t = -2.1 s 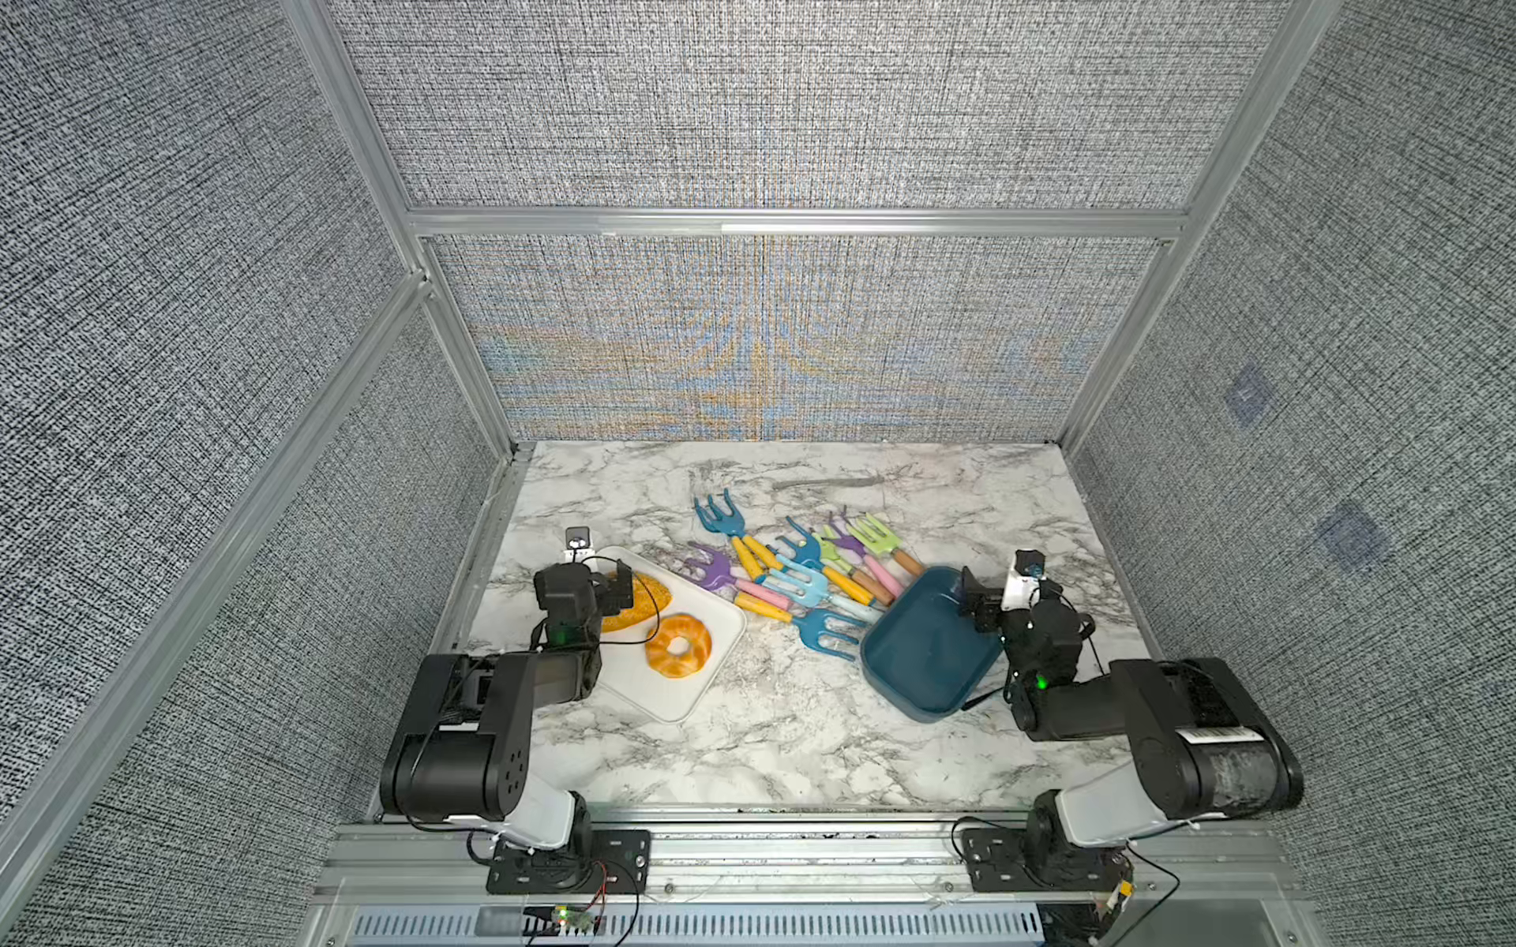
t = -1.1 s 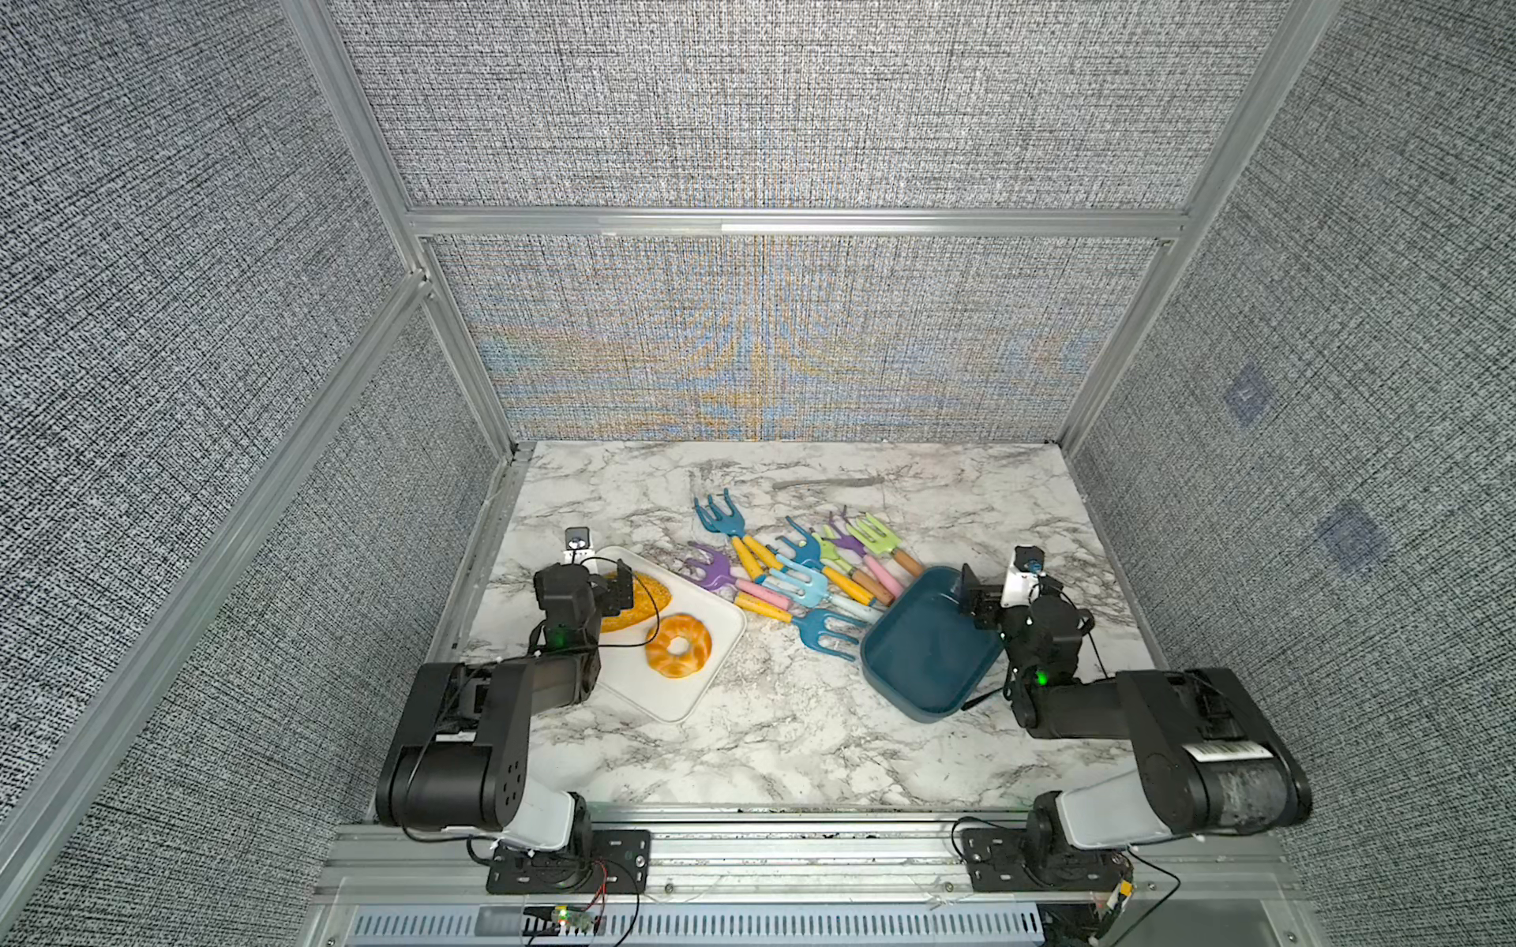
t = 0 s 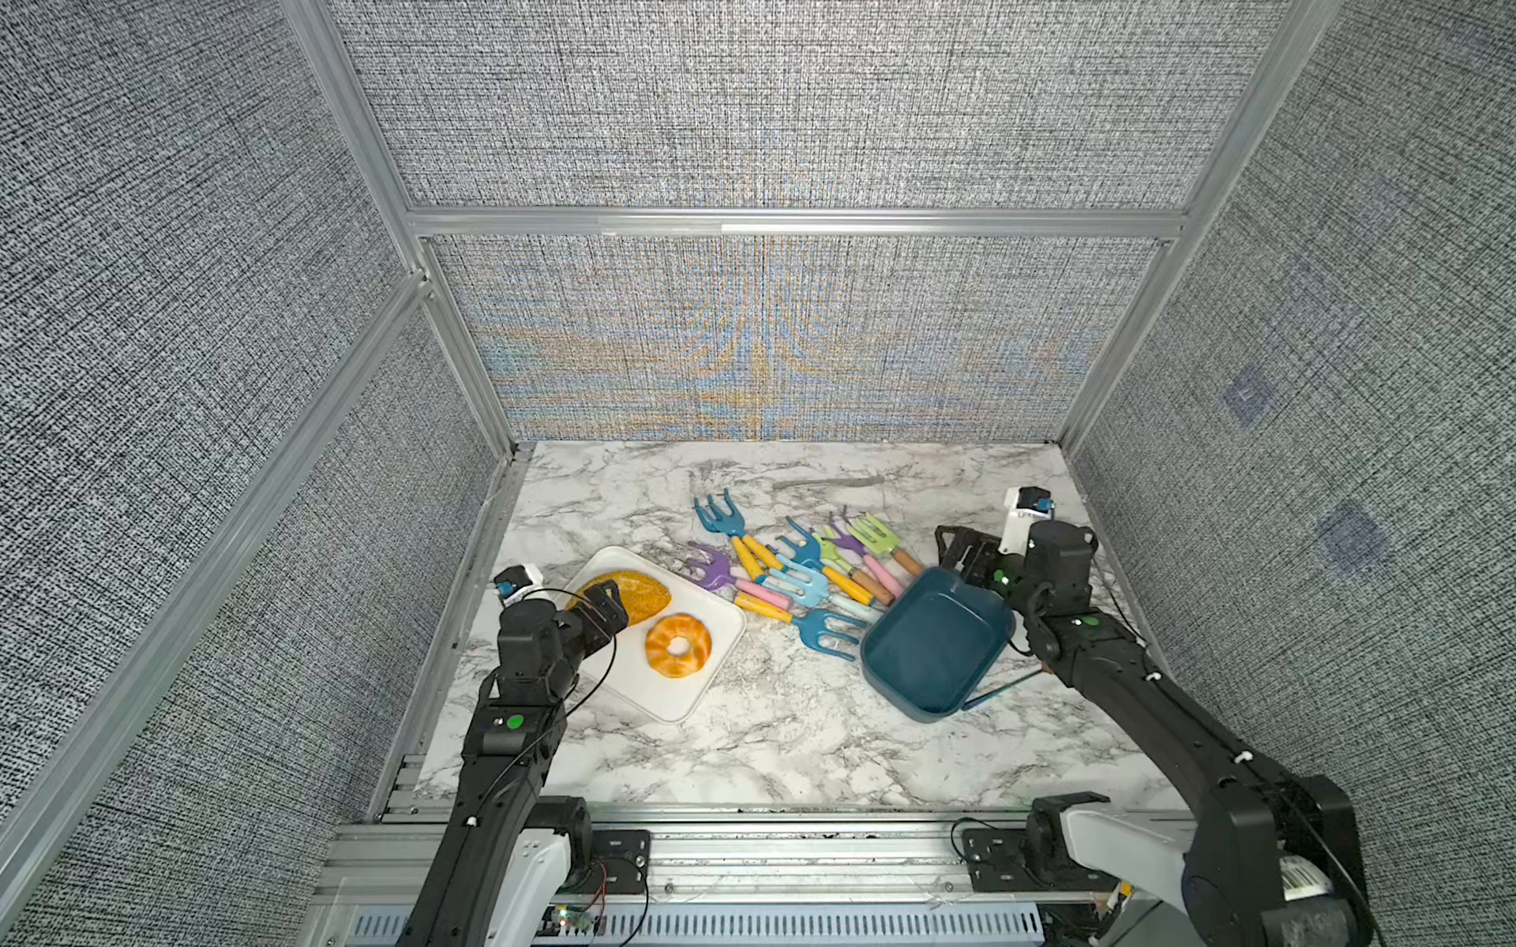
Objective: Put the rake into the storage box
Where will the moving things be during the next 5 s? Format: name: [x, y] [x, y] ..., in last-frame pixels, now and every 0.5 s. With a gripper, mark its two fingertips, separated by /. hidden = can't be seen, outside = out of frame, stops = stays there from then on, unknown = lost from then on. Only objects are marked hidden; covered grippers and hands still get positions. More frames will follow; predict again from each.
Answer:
light blue garden fork: [822, 594] [822, 594] [822, 594] [822, 594] [822, 594] [822, 594] [822, 594] [822, 594] [821, 592] [818, 577] [859, 553]
robot's left gripper: [565, 617]/[614, 584] [600, 617]/[641, 583] [640, 604]/[683, 576] [645, 603]/[690, 575] [726, 673]/[775, 664] [709, 717]/[756, 706] [665, 724]/[695, 715] [617, 713]/[648, 700] [618, 701]/[650, 688] [628, 683]/[662, 669] [645, 657]/[681, 646]
robot's right gripper: [939, 529]/[989, 543] [866, 548]/[919, 541] [788, 559]/[837, 535] [785, 595]/[810, 577] [847, 598]/[865, 588] [842, 592]/[862, 581] [828, 602]/[851, 589] [828, 610]/[850, 596] [838, 608]/[853, 598] [827, 586]/[833, 582] [855, 565]/[866, 562]

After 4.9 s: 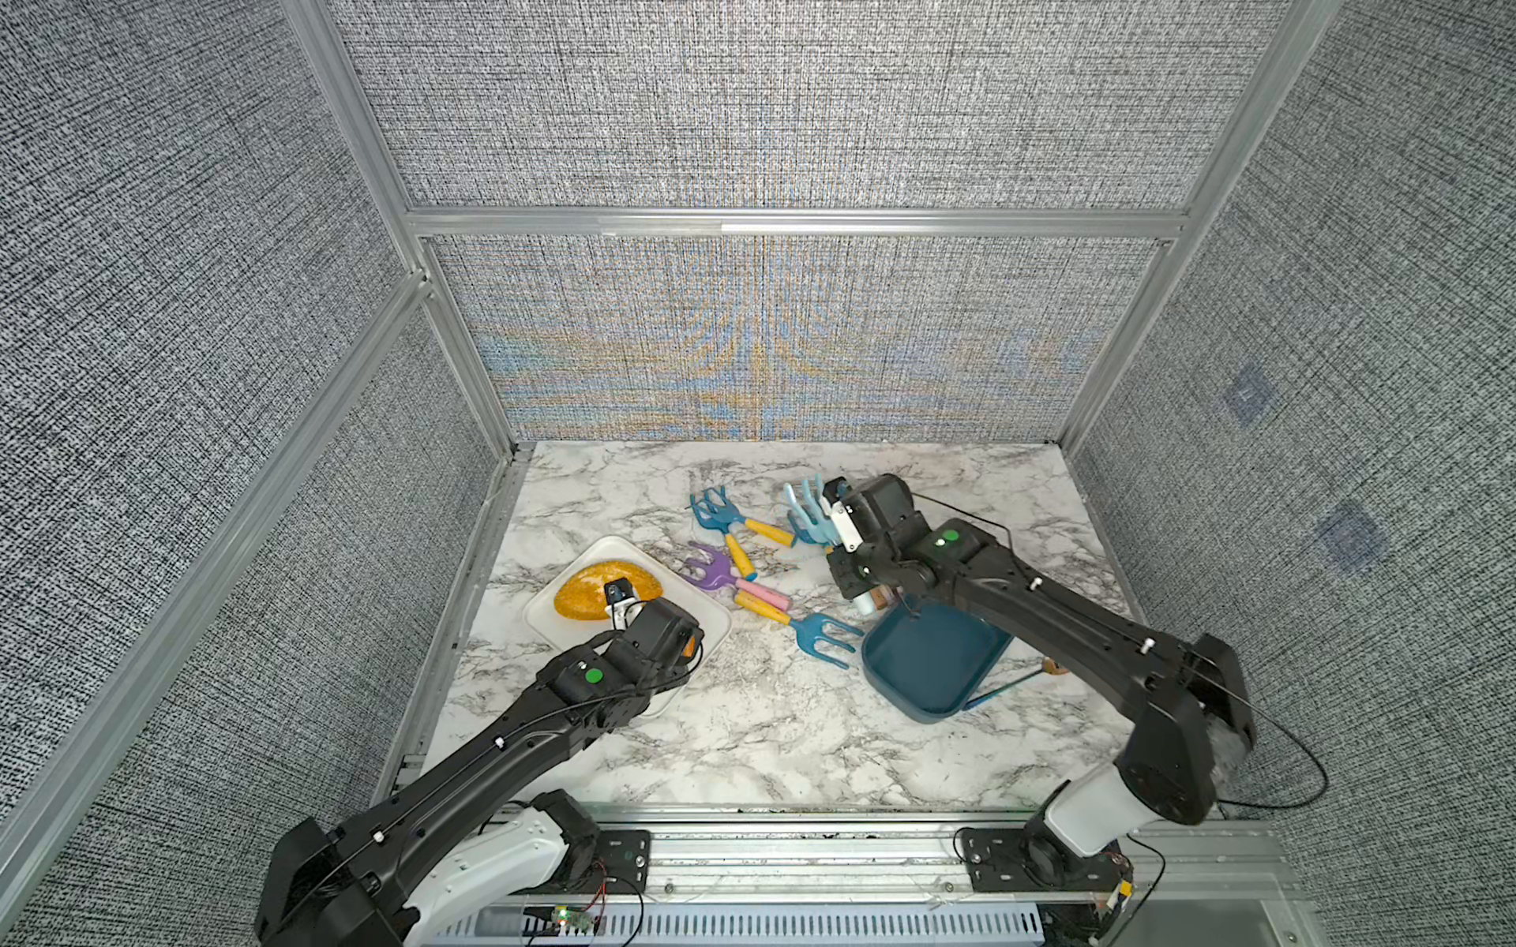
light blue garden fork: [831, 545] [943, 592] [944, 640] stops
white tray: [628, 620] [628, 623] [628, 625] [628, 625] [628, 625] [628, 625] [628, 625] [628, 625] [625, 627] [613, 635] [604, 642]
ring-shaped pastry: [663, 642] hidden hidden [663, 642] [663, 642] [663, 642] [663, 642] [663, 642] [659, 644] [641, 657] [625, 668]
robot's left gripper: [638, 663]/[674, 650] [673, 644]/[709, 636] [718, 627]/[753, 622] [758, 609]/[795, 606] [754, 591]/[790, 593] [755, 600]/[795, 607] [745, 643]/[785, 649] [748, 608]/[791, 611] [734, 601]/[776, 597] [704, 639]/[747, 631] [732, 600]/[774, 594]
robot's right gripper: [838, 562]/[848, 557] [943, 610]/[953, 614] [937, 649]/[946, 656] [931, 609]/[979, 647] [932, 592]/[985, 613] stops

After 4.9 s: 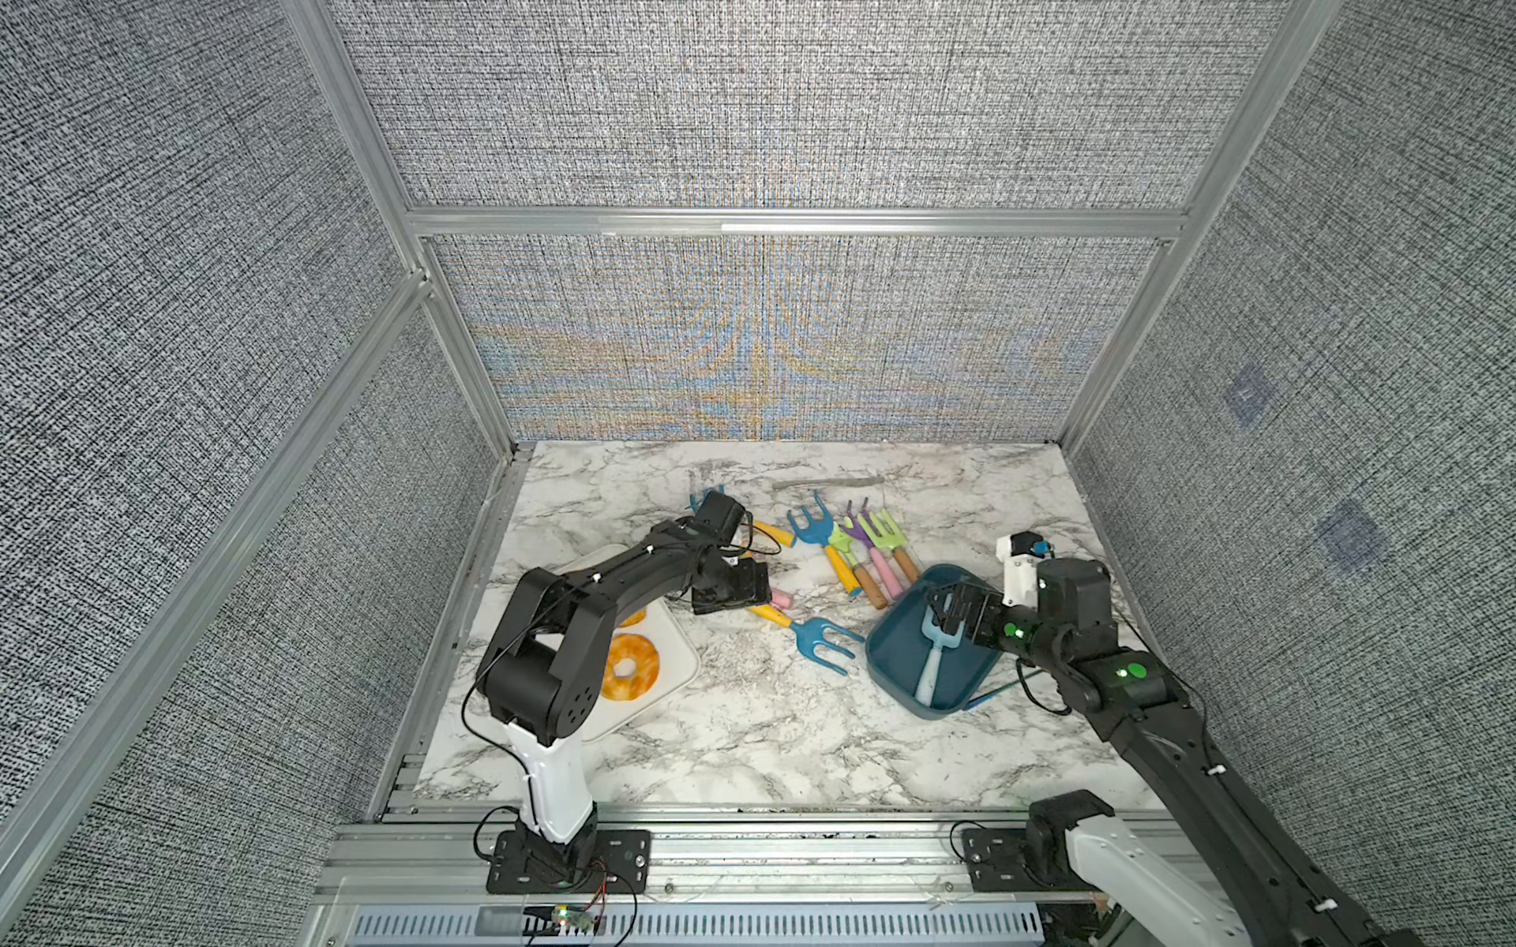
blue fork with yellow handle: [798, 632] [800, 634] [801, 634] [798, 634] [793, 638] [787, 648] [792, 660] [796, 671] [819, 655] [927, 636] [947, 629]
robot's left gripper: [727, 606]/[771, 599] [743, 611]/[784, 609] [756, 656]/[793, 659] [794, 595]/[834, 603] [772, 621]/[811, 628] [750, 652]/[792, 662] [772, 694]/[811, 711] [786, 700]/[798, 706] [790, 674]/[802, 681] [909, 656]/[925, 665] [924, 651]/[938, 660]
robot's right gripper: [928, 594]/[978, 607] [935, 592]/[985, 603] [933, 599]/[983, 610] [932, 599]/[982, 610] [935, 599]/[985, 610] [934, 601]/[984, 612] [936, 602]/[987, 614] [956, 594]/[1009, 615] [985, 583]/[1040, 614] [1020, 574]/[1074, 614] [1020, 582]/[1074, 619]

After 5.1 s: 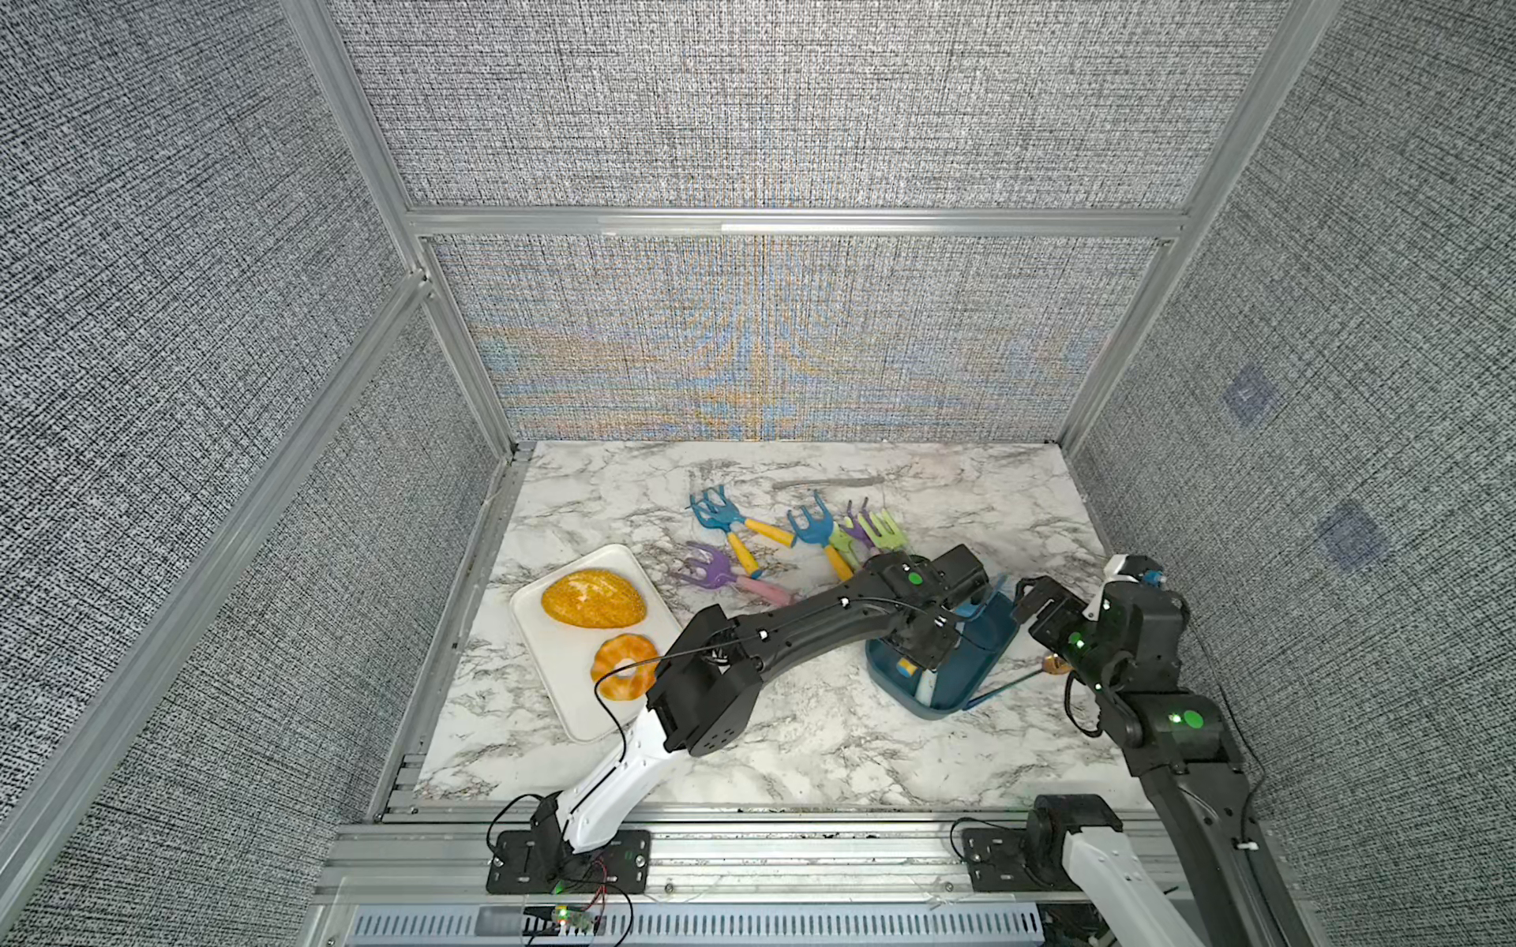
teal storage box: [938, 642] [938, 642] [938, 642] [907, 659] [855, 689] stops
light blue garden fork: [936, 646] [939, 648] [940, 649] [911, 668] [862, 701] stops
blue fork with yellow handle: [945, 627] [940, 634] [938, 637] [903, 658] [846, 694] stops
green fork with wooden handle: [895, 545] [895, 545] hidden hidden [891, 545] [891, 545] [891, 545] [896, 543] [909, 541] [899, 579] [873, 644]
robot's left gripper: [917, 648]/[931, 658] [896, 625]/[932, 649] [868, 615]/[907, 631] [853, 657]/[887, 670] [788, 695]/[825, 703] [727, 634]/[789, 636] [716, 600]/[777, 598] [719, 623]/[778, 620] [731, 642]/[785, 640] [718, 644]/[772, 642] [718, 650]/[771, 648]
robot's right gripper: [1021, 582]/[1075, 621] [1017, 601]/[1063, 636] [991, 635]/[1022, 657] [958, 660]/[967, 664] [898, 679]/[907, 681] [908, 585]/[965, 599] [904, 535]/[943, 537] [889, 560]/[917, 559] [903, 564]/[913, 563] [886, 588]/[900, 588] [859, 688]/[872, 688]

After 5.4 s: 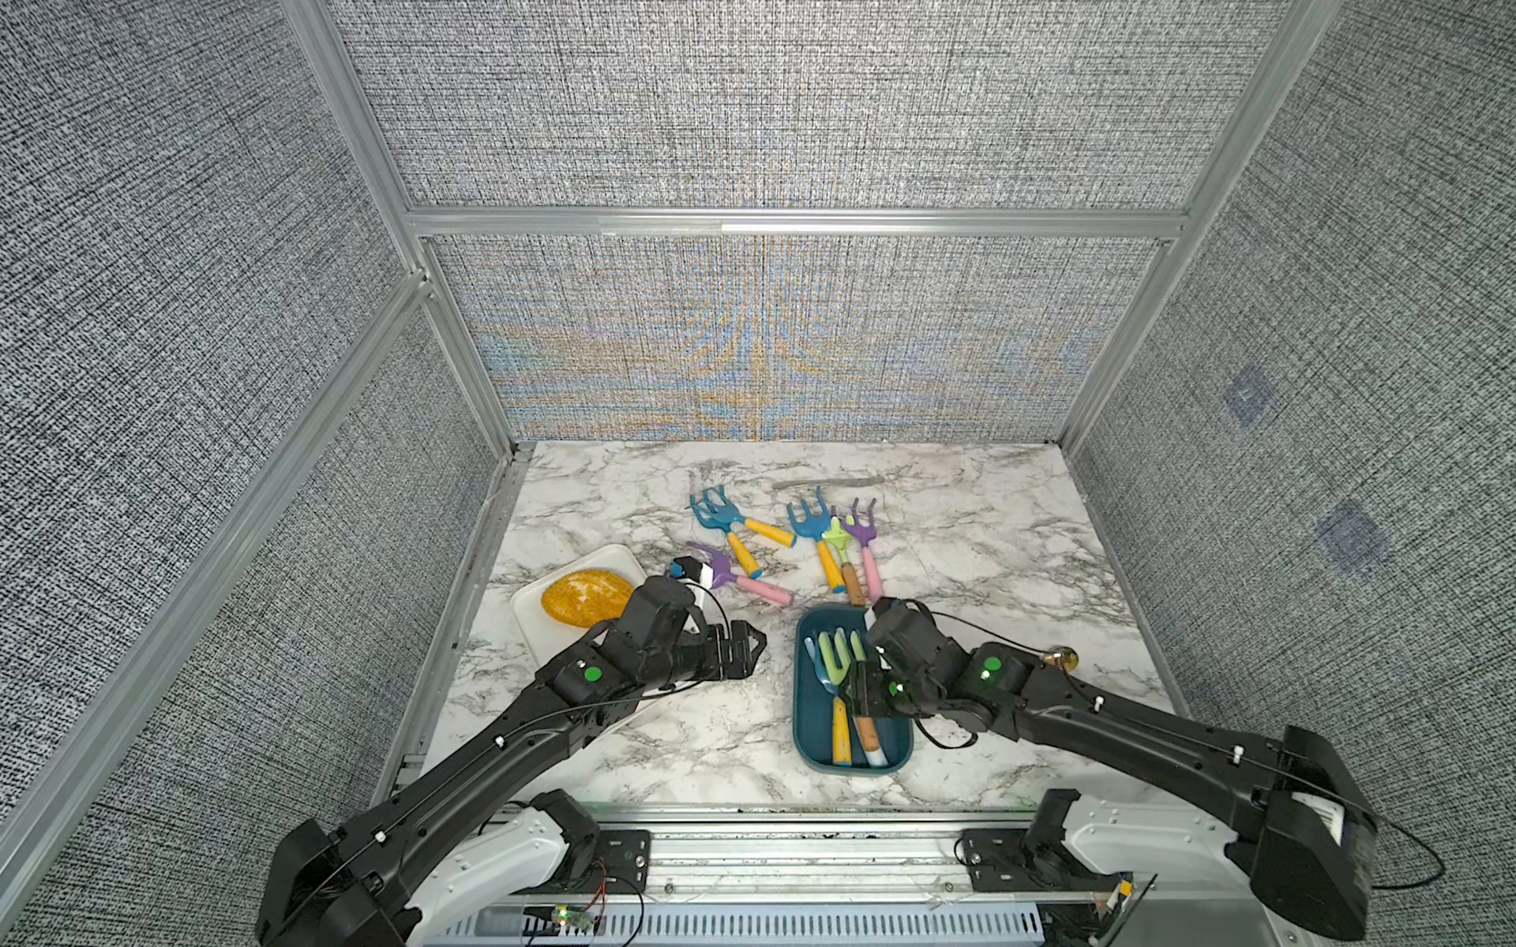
purple rake with pink handle: [734, 578] [734, 578] [734, 578] [739, 575] [744, 542] [810, 616] [855, 668] [865, 688] stops
robot's left gripper: [710, 643]/[765, 641] [680, 634]/[737, 630] [639, 648]/[694, 629] [645, 668]/[695, 644] [658, 655]/[705, 632] [691, 647]/[735, 632] [730, 651]/[776, 643] [739, 646]/[786, 640] [713, 638]/[767, 632] [698, 639]/[755, 634] [687, 647]/[744, 640]
robot's right gripper: [840, 691]/[875, 691] [791, 589]/[831, 583] [737, 575]/[769, 558] [751, 589]/[768, 577] [753, 563]/[762, 557] [819, 624]/[830, 620] [866, 703]/[877, 703] [852, 693]/[891, 695] [874, 604]/[929, 614] [858, 553]/[898, 555] [860, 555]/[880, 555]

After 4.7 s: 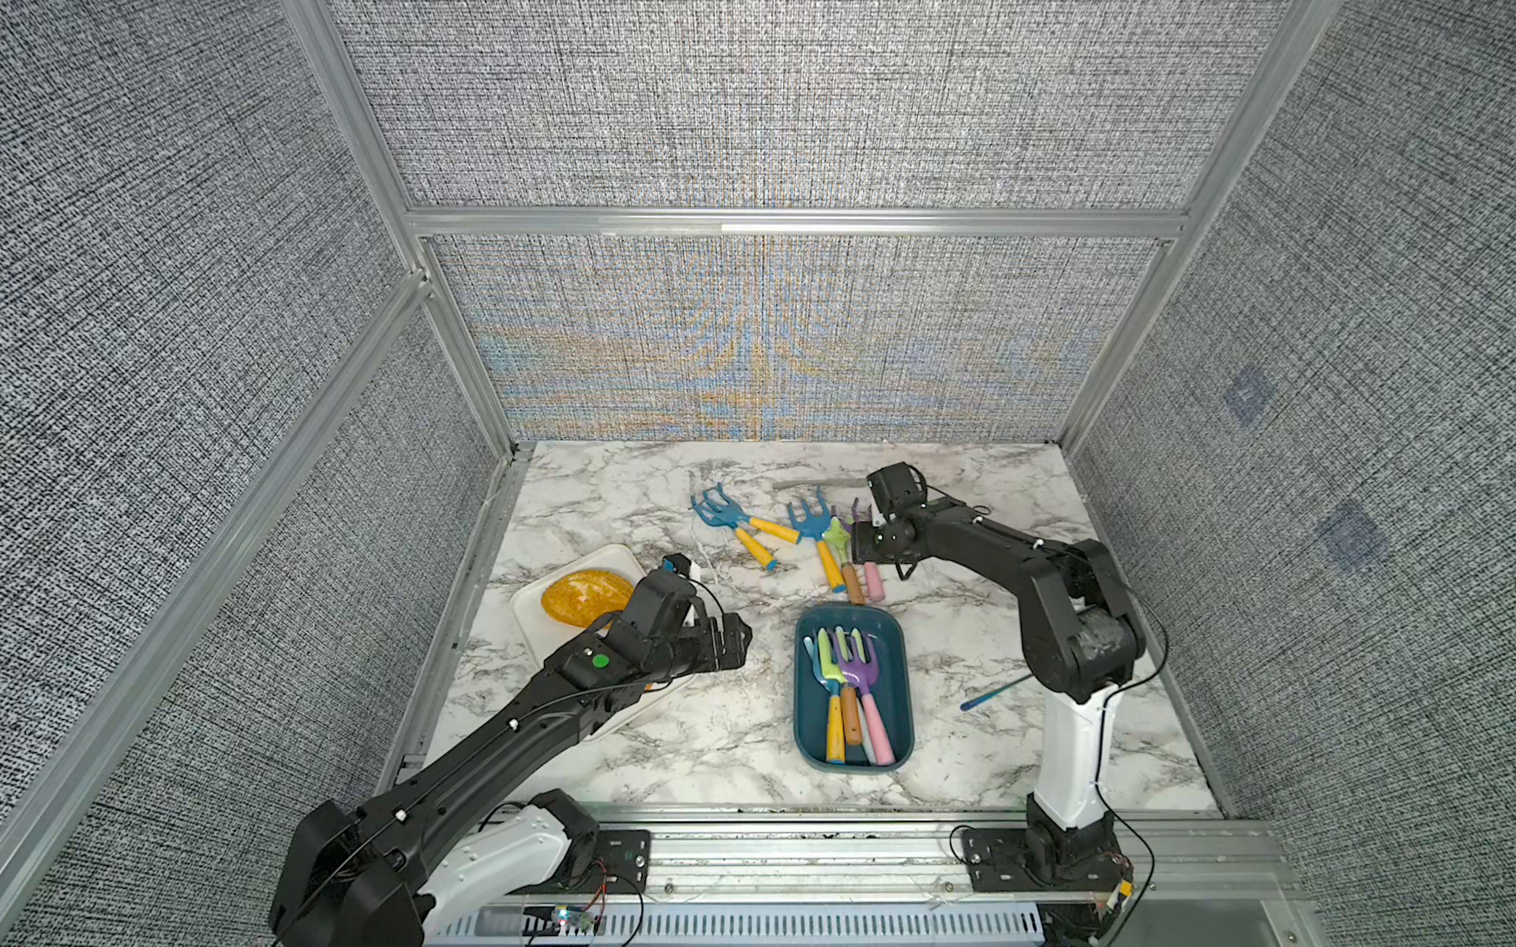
purple rake with pink handle: [867, 549] [874, 551] [894, 556] [881, 620] [857, 681] [846, 694] stops
robot's left gripper: [693, 640]/[750, 634] [684, 646]/[742, 639] [679, 648]/[736, 641] [675, 651]/[733, 642] [682, 654]/[739, 646] [681, 655]/[738, 648] [693, 625]/[751, 615] [725, 573]/[776, 563] [732, 550]/[769, 542] [724, 554]/[751, 546] [720, 560]/[729, 558]
robot's right gripper: [855, 549]/[888, 549] [867, 555]/[876, 555] [889, 557]/[899, 557] [872, 624]/[882, 623] [850, 702]/[861, 702] [835, 692]/[849, 694] [842, 643]/[888, 651] [881, 545]/[934, 555] [888, 563]/[925, 567] [884, 578]/[915, 580] [884, 574]/[915, 576]

